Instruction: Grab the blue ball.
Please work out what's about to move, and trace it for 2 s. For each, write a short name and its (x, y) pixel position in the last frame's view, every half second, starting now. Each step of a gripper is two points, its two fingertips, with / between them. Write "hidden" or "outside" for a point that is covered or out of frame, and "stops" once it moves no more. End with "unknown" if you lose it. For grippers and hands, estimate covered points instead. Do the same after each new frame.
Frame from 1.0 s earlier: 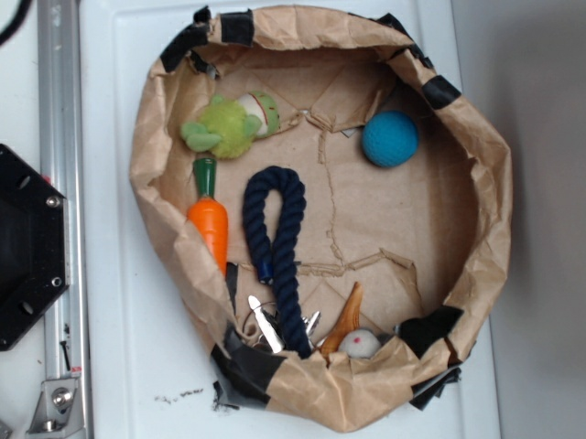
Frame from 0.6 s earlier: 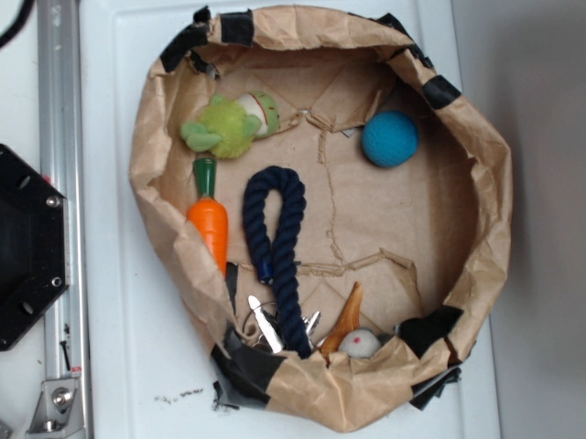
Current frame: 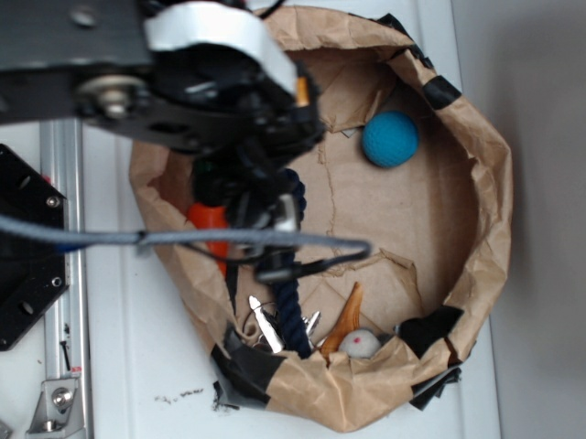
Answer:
blue ball: (390, 139) (390, 139) (390, 139) (392, 149) (395, 158)
black robot gripper: (279, 102)/(288, 224) (317, 98)/(332, 217) (339, 60)/(357, 179) (360, 77)/(364, 192) (381, 93)/(372, 205)

